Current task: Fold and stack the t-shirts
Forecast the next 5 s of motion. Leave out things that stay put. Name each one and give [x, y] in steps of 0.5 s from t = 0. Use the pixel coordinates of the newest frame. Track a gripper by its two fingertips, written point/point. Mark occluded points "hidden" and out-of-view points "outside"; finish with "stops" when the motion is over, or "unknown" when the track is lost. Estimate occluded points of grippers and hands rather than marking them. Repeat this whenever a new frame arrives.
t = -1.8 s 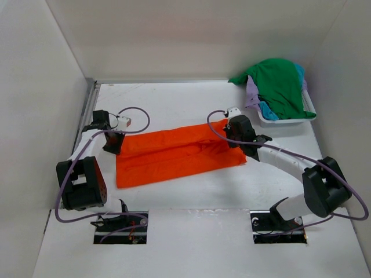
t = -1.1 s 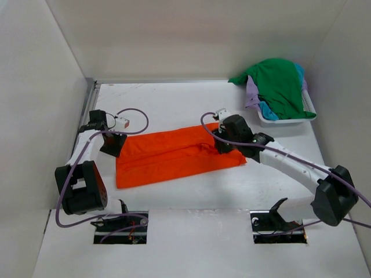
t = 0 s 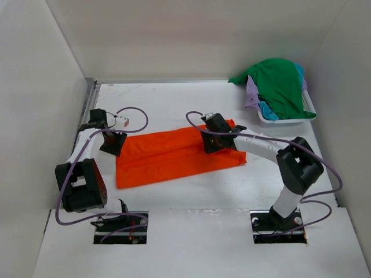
orange t-shirt: [179, 154] [179, 154] [179, 154] [179, 154] [179, 155] [179, 156] [179, 156] [179, 156] [179, 156] [176, 152] [169, 142]
robot's left gripper: [110, 151]/[119, 155] [111, 152]/[120, 155] [111, 153]/[120, 156] [111, 153]/[120, 157] [111, 153]/[120, 157] [112, 154]/[120, 157] [108, 149]/[118, 152] [106, 142]/[116, 144] [105, 139]/[115, 142] [112, 140]/[119, 141] [111, 141]/[118, 143]
robot's right gripper: [205, 150]/[209, 149] [207, 146]/[212, 144] [208, 149]/[210, 148] [206, 148]/[206, 148] [204, 154]/[204, 154] [198, 157]/[201, 156] [218, 147]/[221, 147] [225, 150]/[227, 150] [236, 160]/[244, 164] [240, 165]/[240, 165] [231, 152]/[231, 152]

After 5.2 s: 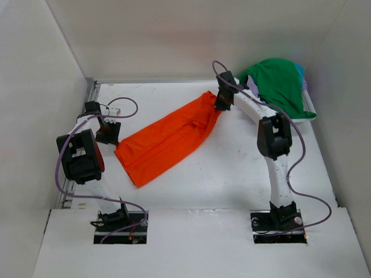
orange t-shirt: [167, 140] [169, 135] [172, 131] [173, 134] [172, 136] [179, 141] [185, 147] [190, 151] [190, 152] [192, 155] [192, 155]
robot's left gripper: [109, 143]/[118, 144] [114, 143]/[123, 145] [112, 146]/[121, 148] [112, 156]/[121, 157] [107, 154]/[118, 156] [113, 152]/[123, 156] [139, 149]/[144, 162] [150, 175]/[144, 187] [159, 180]/[151, 189] [164, 192]/[160, 196] [166, 196]/[162, 200]
robot's right gripper: [218, 109]/[218, 109] [228, 109]/[240, 111] [179, 149]/[190, 151] [154, 174]/[165, 179] [161, 180]/[161, 180] [174, 184]/[174, 184] [195, 194]/[195, 194] [201, 195]/[207, 197] [210, 199]/[217, 200] [192, 198]/[200, 197] [197, 202]/[199, 202]

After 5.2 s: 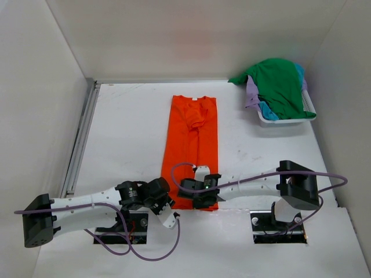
orange t-shirt: [192, 155] [192, 155] [192, 155] [192, 155] [192, 155] [192, 155] [192, 155] [192, 153] [191, 137] [191, 130] [191, 130]
robot's left gripper: [166, 196]/[162, 200] [166, 195]/[162, 200] [166, 195]/[162, 200] [166, 195]/[162, 201] [166, 195]/[162, 201] [168, 197]/[163, 202] [167, 198]/[165, 200] [171, 187]/[170, 188] [172, 135]/[172, 137] [172, 121]/[173, 123] [166, 115]/[168, 119]
robot's right gripper: [198, 205]/[198, 205] [192, 203]/[198, 203] [196, 204]/[197, 204] [197, 204]/[197, 204] [190, 204]/[196, 203] [211, 200]/[222, 201] [208, 203]/[213, 204] [207, 198]/[207, 198] [208, 148]/[208, 148] [210, 129]/[210, 129] [213, 119]/[220, 122]

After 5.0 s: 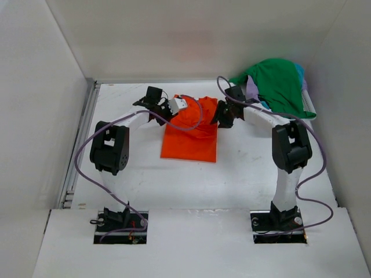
robot's left gripper: [168, 117]/[170, 121] [161, 105]/[166, 112] [166, 119]/[168, 123] [163, 119]/[165, 120] [162, 113]/[169, 118] [165, 116]/[170, 120] [165, 115]/[166, 115] [164, 109]/[170, 113] [164, 112]/[172, 117] [165, 112]/[173, 117] [168, 121]/[170, 122]
robot's right gripper: [211, 123]/[218, 126] [217, 117]/[218, 118] [209, 137]/[209, 137] [208, 122]/[208, 122] [216, 127]/[218, 127] [213, 133]/[218, 135] [212, 122]/[214, 122] [209, 132]/[209, 132] [204, 125]/[204, 125] [211, 119]/[211, 119] [219, 130]/[222, 131]

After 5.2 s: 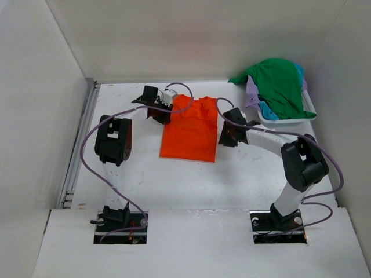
orange t-shirt: [191, 130] [191, 130] [191, 130] [191, 130] [191, 131] [191, 131] [191, 131] [190, 133] [187, 150] [185, 165] [182, 160]
robot's left gripper: [167, 120]/[170, 122] [157, 111]/[165, 119] [158, 144]/[165, 150] [164, 152]/[166, 153] [160, 154]/[166, 160] [162, 159]/[163, 171] [165, 146]/[166, 156] [165, 154]/[165, 156] [157, 173]/[157, 175] [153, 176]/[154, 179] [154, 151]/[155, 153]
robot's right gripper: [219, 143]/[223, 144] [212, 154]/[219, 157] [206, 155]/[212, 158] [206, 156]/[213, 160] [210, 161]/[211, 161] [207, 159]/[212, 162] [207, 160]/[212, 163] [209, 165]/[209, 165] [211, 184]/[211, 184] [214, 183]/[214, 183] [210, 155]/[210, 155]

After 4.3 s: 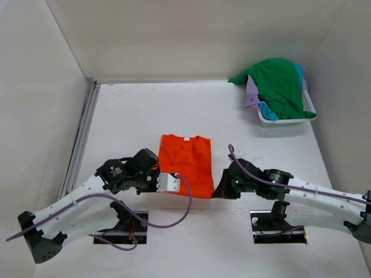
orange t-shirt: [185, 167] [183, 162] [181, 157] [180, 153] [181, 150] [181, 147] [180, 145] [179, 145] [178, 145] [177, 145] [164, 137]
robot's left gripper: [154, 184]/[153, 187] [153, 165]/[154, 167] [156, 147]/[157, 148] [156, 133]/[159, 135] [147, 112]/[153, 116] [163, 132]/[167, 135] [152, 123]/[159, 127] [161, 137]/[166, 141] [149, 142]/[156, 145] [145, 136]/[154, 140] [153, 149]/[158, 150]
robot's right gripper: [212, 195]/[212, 195] [214, 168]/[214, 168] [208, 148]/[208, 148] [207, 136]/[208, 136] [210, 123]/[212, 124] [200, 141]/[200, 141] [204, 132]/[204, 132] [197, 141]/[197, 141] [200, 149]/[200, 149] [204, 136]/[211, 139] [217, 139]/[225, 141]

